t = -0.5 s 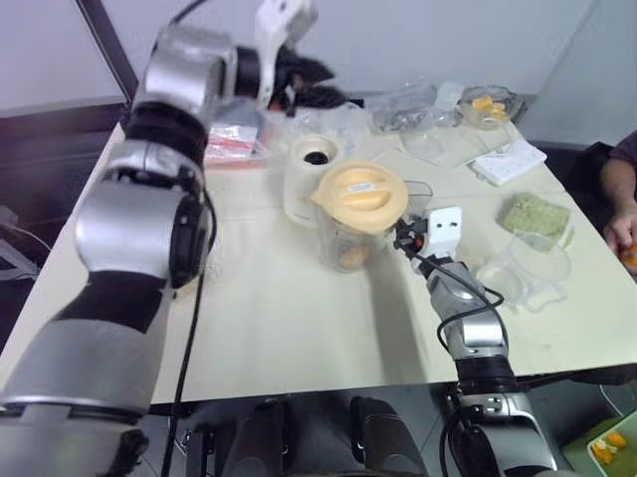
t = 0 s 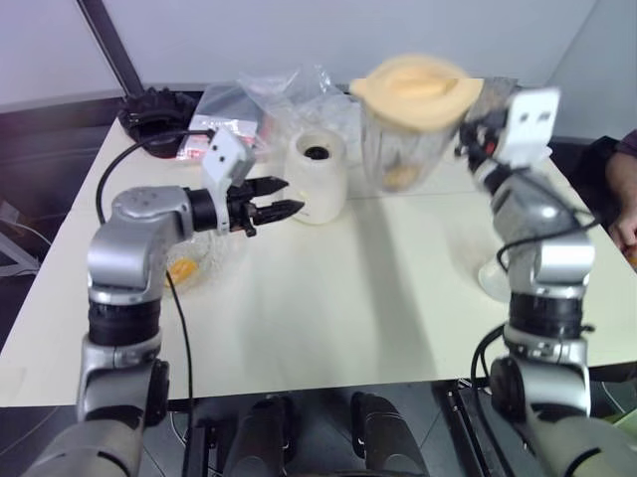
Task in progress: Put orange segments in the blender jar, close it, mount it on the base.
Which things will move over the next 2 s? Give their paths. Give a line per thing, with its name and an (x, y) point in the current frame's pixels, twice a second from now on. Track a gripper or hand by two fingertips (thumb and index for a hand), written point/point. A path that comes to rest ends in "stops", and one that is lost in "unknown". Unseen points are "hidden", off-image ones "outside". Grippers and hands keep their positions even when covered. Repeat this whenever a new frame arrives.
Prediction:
clear blender jar with yellow lid: (413, 120) (356, 74) (318, 76) (315, 83) (311, 89)
left gripper: (289, 183)/(305, 204) (259, 185)/(280, 200) (244, 186)/(268, 198) stops
right gripper: (463, 124)/(474, 118) (405, 72)/(415, 64) (365, 66)/(376, 58) (358, 73)/(369, 65) (352, 79)/(363, 72)
human hand: (635, 241)/(630, 247) (629, 232)/(618, 241) stops

